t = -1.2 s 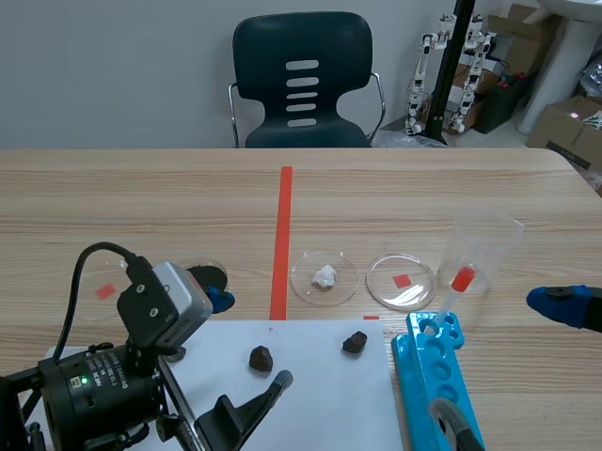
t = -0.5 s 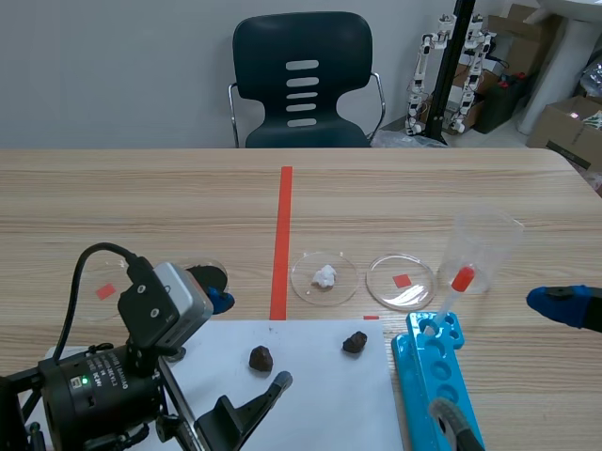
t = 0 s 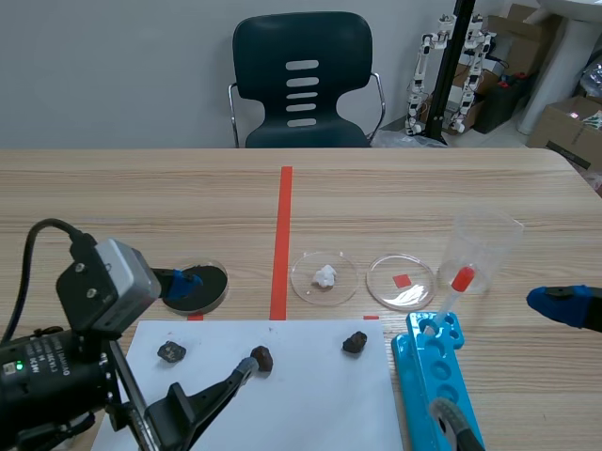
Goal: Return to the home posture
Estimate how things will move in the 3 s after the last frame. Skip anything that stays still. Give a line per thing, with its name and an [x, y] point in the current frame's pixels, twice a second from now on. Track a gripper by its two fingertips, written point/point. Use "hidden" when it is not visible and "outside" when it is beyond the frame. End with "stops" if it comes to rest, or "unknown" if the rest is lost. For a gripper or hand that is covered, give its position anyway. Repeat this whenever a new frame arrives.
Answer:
robot's left gripper: [201, 297]/[247, 364] [108, 275]/[164, 352] [76, 269]/[139, 355] [76, 269]/[139, 355] [80, 272]/[140, 360] stops

